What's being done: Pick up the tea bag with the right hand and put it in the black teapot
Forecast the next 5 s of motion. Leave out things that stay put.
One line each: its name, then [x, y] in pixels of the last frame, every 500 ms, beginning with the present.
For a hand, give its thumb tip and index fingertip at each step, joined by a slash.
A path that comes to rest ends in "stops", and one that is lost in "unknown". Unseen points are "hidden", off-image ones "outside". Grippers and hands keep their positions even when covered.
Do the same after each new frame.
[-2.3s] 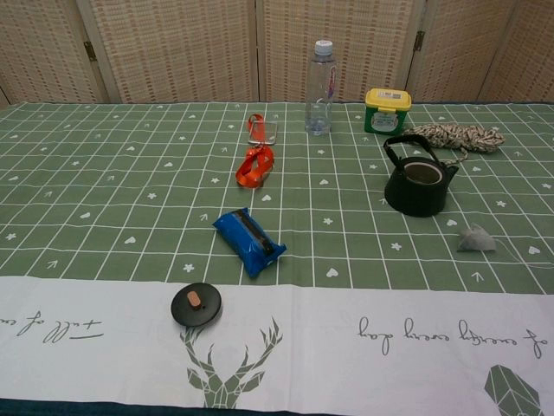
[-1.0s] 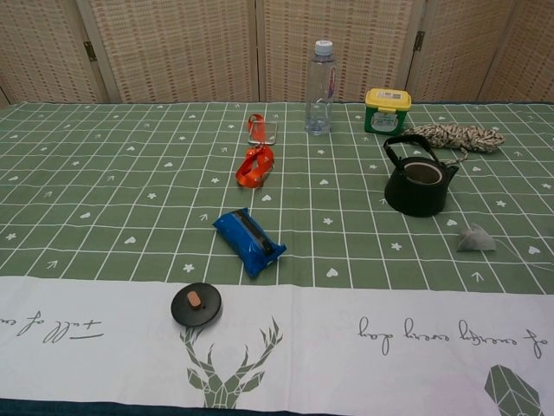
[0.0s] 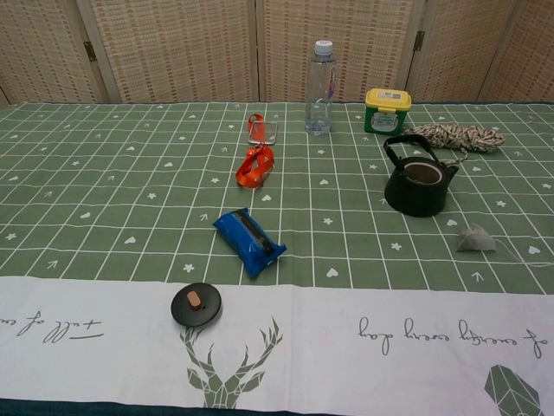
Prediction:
tea bag with string and tag: [476, 240] [477, 239] [452, 180] [441, 159] [428, 161] [422, 169] [421, 175] stops
right robot hand: outside [544, 160]/[549, 153] [514, 82]/[519, 74] [483, 56]/[488, 48] [458, 63]/[462, 55] [451, 87]/[455, 80] [455, 131]/[457, 123] [455, 173]/[456, 164] [450, 197]/[440, 182] [444, 205]/[410, 167] [455, 220]/[400, 167]

